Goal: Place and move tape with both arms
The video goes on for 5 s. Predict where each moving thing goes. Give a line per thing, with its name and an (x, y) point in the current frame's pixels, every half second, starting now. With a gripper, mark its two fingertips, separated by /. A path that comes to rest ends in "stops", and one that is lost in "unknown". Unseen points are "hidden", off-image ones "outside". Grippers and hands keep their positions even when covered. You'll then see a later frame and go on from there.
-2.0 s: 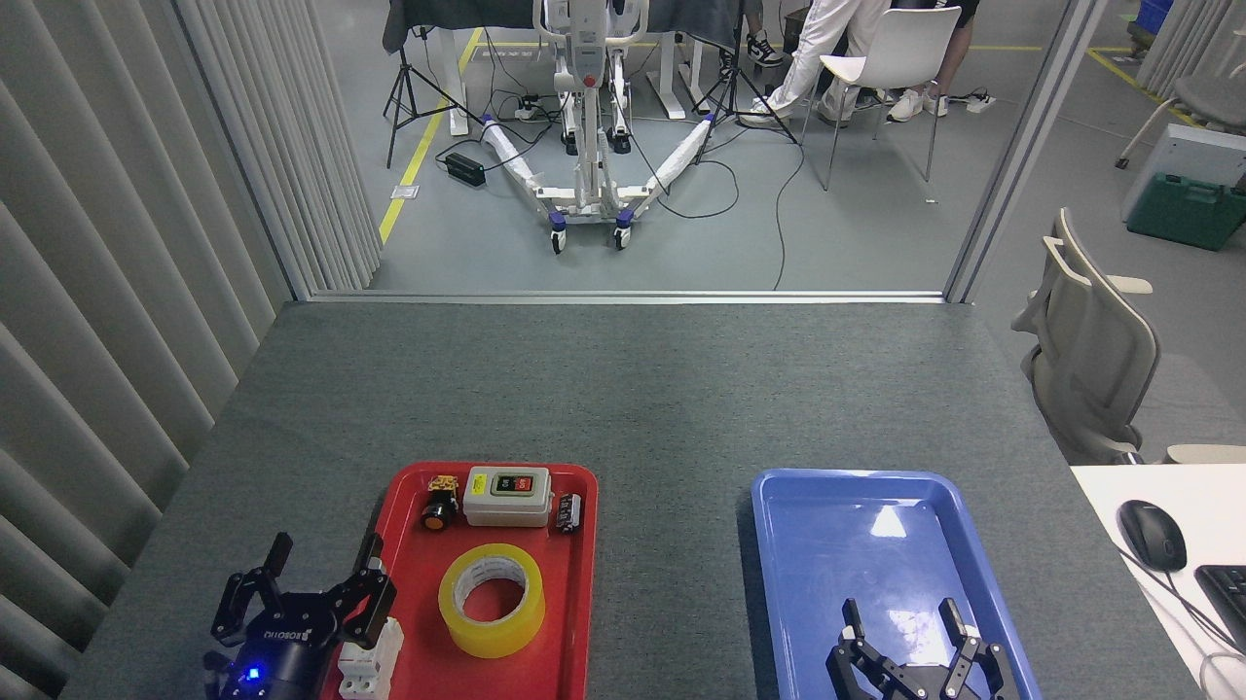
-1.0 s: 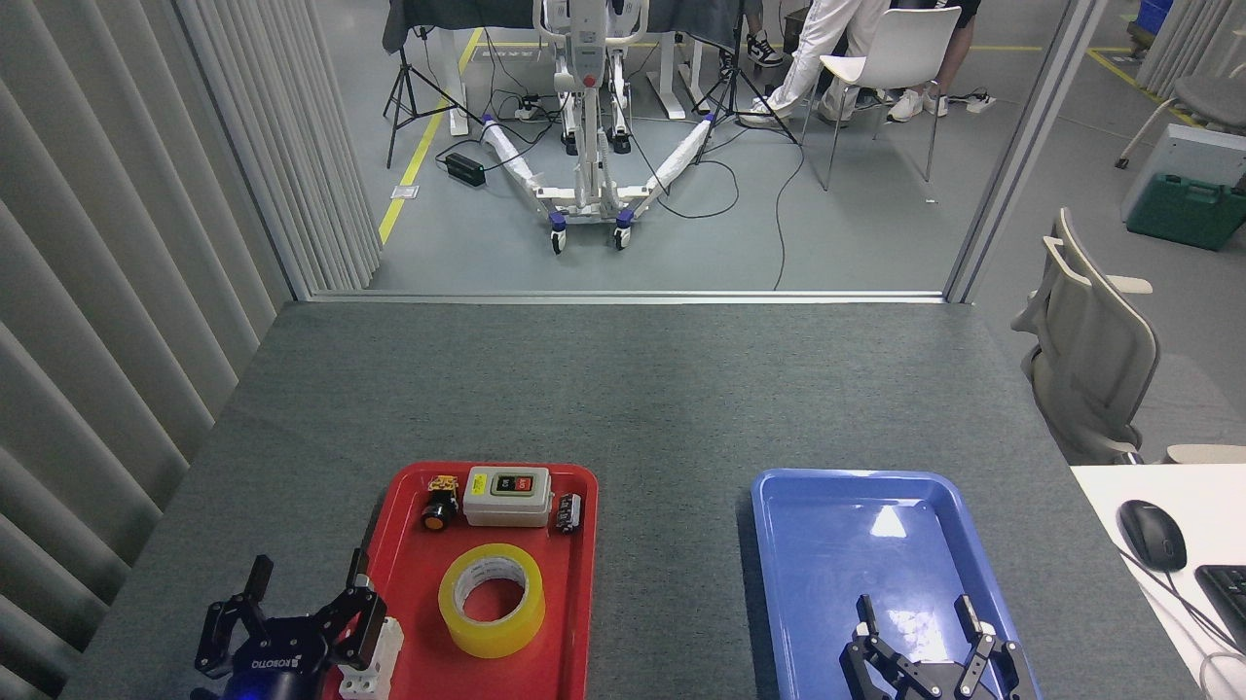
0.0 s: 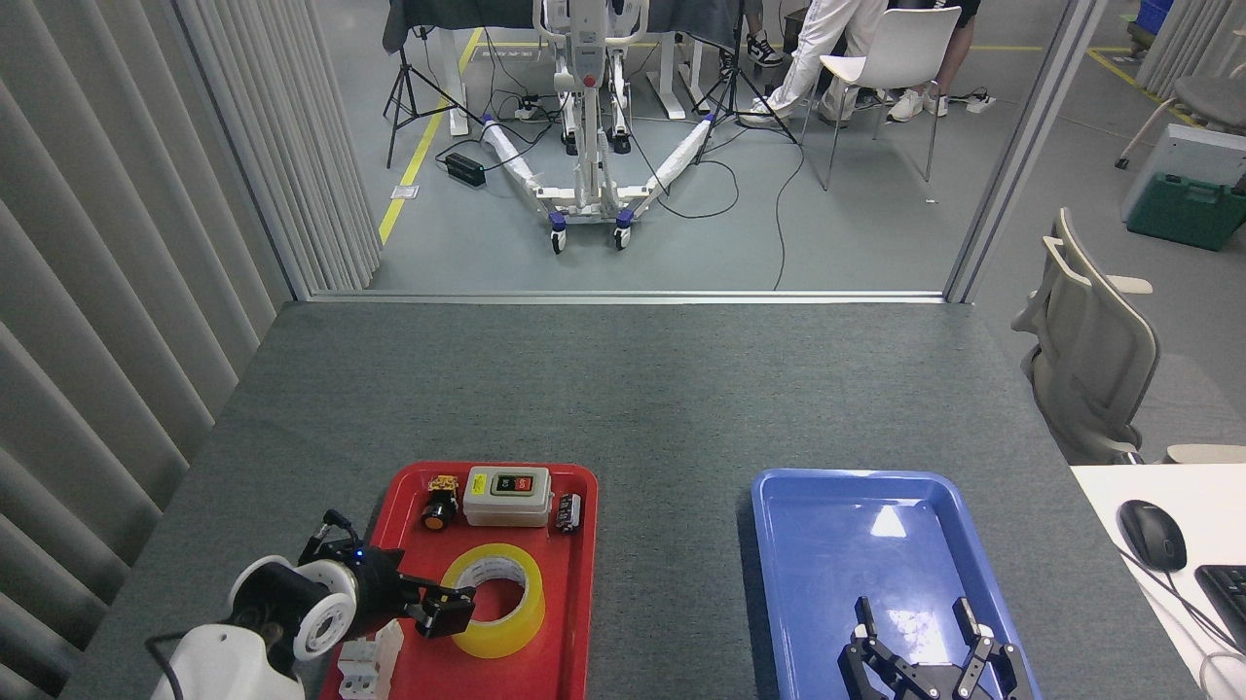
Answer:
yellow tape roll: (491, 599) (491, 599) (491, 599) (500, 592) (554, 571) (651, 587) (705, 613) (714, 627) (742, 654) (749, 673) (772, 680)
robot's left gripper: (407, 556)/(471, 593) (418, 555)/(484, 583) (447, 564)/(503, 583) (474, 592)/(474, 592) (540, 536)/(540, 536) (634, 561)/(634, 561) (689, 584)/(689, 584) (698, 600)/(698, 600) (733, 633)/(733, 633) (732, 640)/(733, 642) (701, 590)/(734, 637)
robot's right gripper: (953, 599)/(862, 601) (955, 613)/(864, 612) (984, 612)/(891, 608) (985, 596)/(892, 594) (966, 595)/(874, 596) (935, 586)/(850, 612) (835, 649)/outside (804, 661)/outside (749, 673)/outside outside outside

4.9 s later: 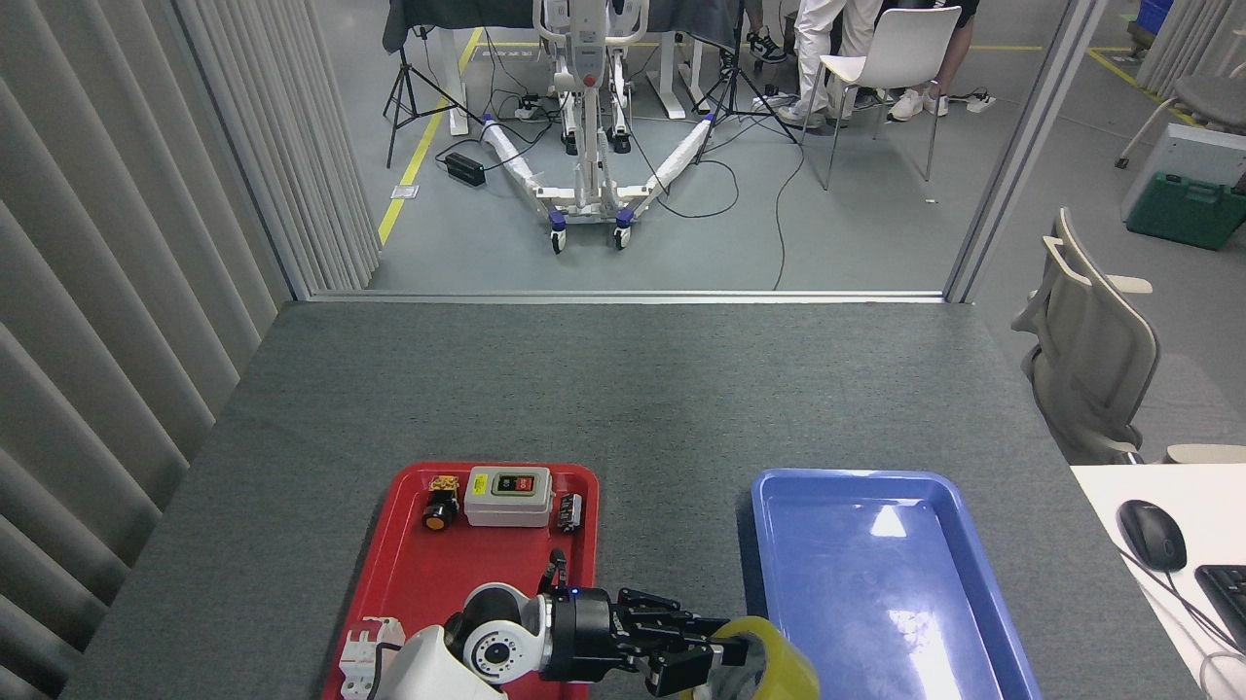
yellow tape roll: (755, 684) (855, 656) (934, 606) (941, 587) (933, 603) (907, 605) (882, 611) (892, 602) (871, 580) stops
robot's left gripper: (718, 617)/(744, 656) (603, 492)/(641, 505) (371, 506)/(450, 524) (339, 540)/(419, 538) (358, 538)/(436, 538) (357, 536)/(435, 537) (358, 538)/(435, 540) (359, 534)/(436, 535) (362, 534)/(439, 535) (380, 505)/(461, 524) (365, 537)/(446, 546)
robot's right gripper: outside outside (901, 597)/(901, 597) (891, 598)/(891, 598) (878, 600)/(878, 600) (871, 585)/(871, 585) (842, 604)/(842, 604) (878, 597)/(837, 585) (893, 591)/(841, 578) (986, 536)/(919, 535) (1006, 562)/(917, 561)

